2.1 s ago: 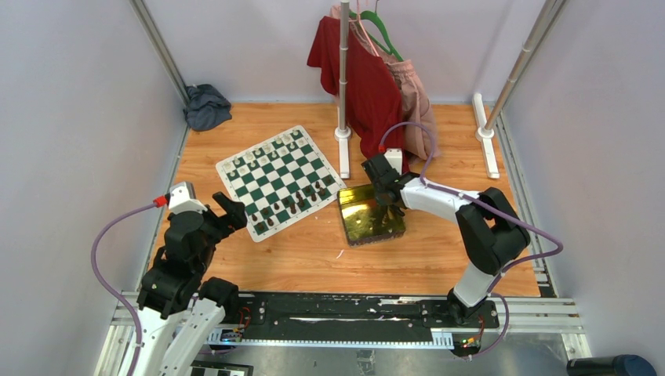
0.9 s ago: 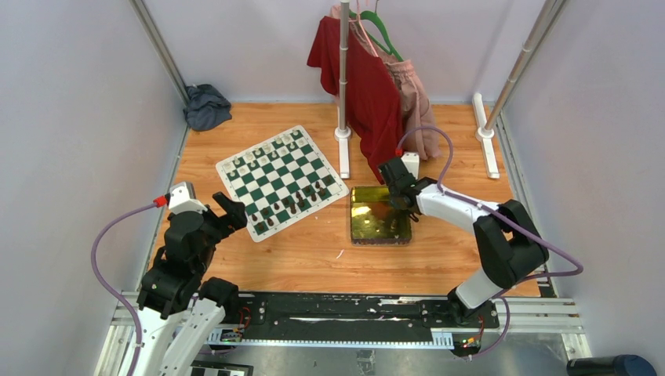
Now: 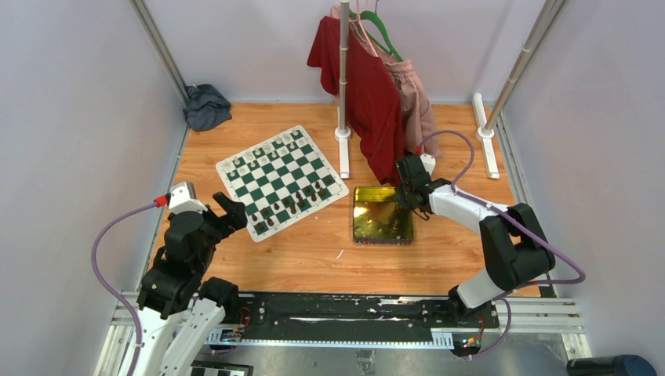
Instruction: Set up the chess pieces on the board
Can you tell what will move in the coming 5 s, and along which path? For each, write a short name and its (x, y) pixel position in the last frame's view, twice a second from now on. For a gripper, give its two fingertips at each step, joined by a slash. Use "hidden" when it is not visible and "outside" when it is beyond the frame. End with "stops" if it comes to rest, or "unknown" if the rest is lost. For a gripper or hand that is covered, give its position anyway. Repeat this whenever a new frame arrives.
robot's right gripper: (401, 199)/(403, 200) (397, 200)/(400, 201) (397, 197)/(400, 198) (397, 195)/(400, 196) (393, 190)/(396, 191) (369, 185)/(372, 185) (348, 177)/(351, 176) (335, 178)/(338, 177) (333, 182)/(336, 181) stops

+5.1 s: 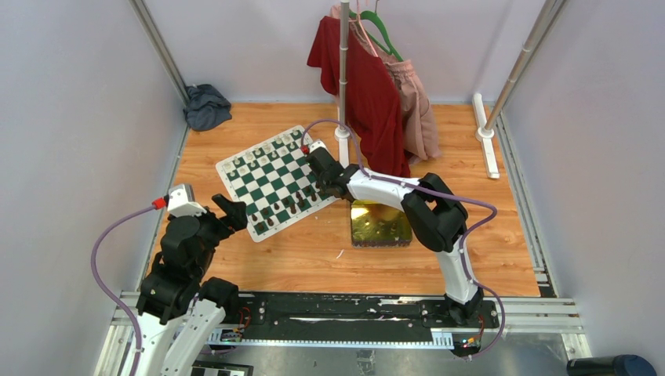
robot's right gripper: (330, 185)/(332, 184) (329, 187)/(334, 184) (328, 187)/(335, 183) (328, 181)/(336, 176) (345, 182)/(356, 177) (383, 210)/(397, 207) (393, 224)/(408, 222) (390, 222)/(404, 221) (388, 222)/(401, 221) (389, 222)/(398, 221) (392, 222)/(395, 222)

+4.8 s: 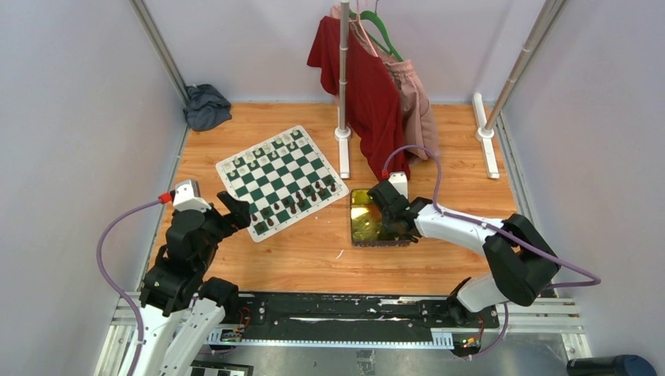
robot's left gripper: (218, 213)/(247, 202) (219, 213)/(248, 202) (219, 213)/(248, 202) (218, 212)/(247, 202) (216, 212)/(245, 202) (214, 213)/(243, 202) (215, 213)/(244, 202) (217, 213)/(247, 202) (215, 213)/(244, 202) (208, 214)/(237, 202) (199, 214)/(229, 200)
robot's right gripper: (390, 222)/(397, 222) (392, 222)/(396, 221) (388, 215)/(392, 215) (377, 200)/(380, 200) (343, 186)/(346, 185) (314, 186)/(317, 184) (313, 187)/(316, 185) (314, 183)/(317, 182) (303, 184)/(306, 182) (282, 200)/(285, 197) (276, 211)/(278, 208)

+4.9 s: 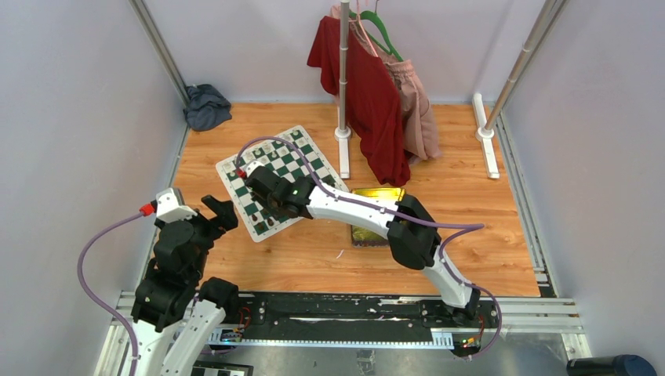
robot's right gripper: (275, 209)/(278, 207) (276, 211)/(278, 209) (277, 213)/(279, 210) (276, 213)/(279, 211) (279, 215)/(281, 212) (281, 214)/(283, 212) (280, 214)/(282, 211) (279, 214)/(281, 211) (277, 216)/(283, 210) (276, 211)/(281, 205) (289, 198)/(295, 192)

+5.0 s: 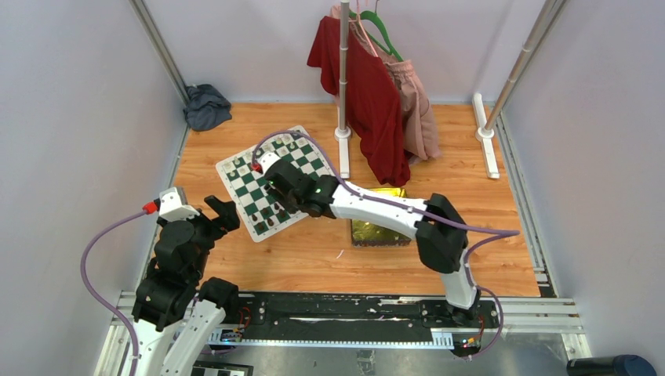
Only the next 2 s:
robot's left gripper: (202, 213)/(232, 201) (206, 212)/(237, 201) (214, 212)/(245, 202) (214, 212)/(246, 201) (224, 208)/(254, 197)
robot's right gripper: (285, 200)/(291, 194) (360, 185)/(368, 181) (405, 202)/(414, 199) (407, 208)/(415, 206) (426, 192)/(438, 192)

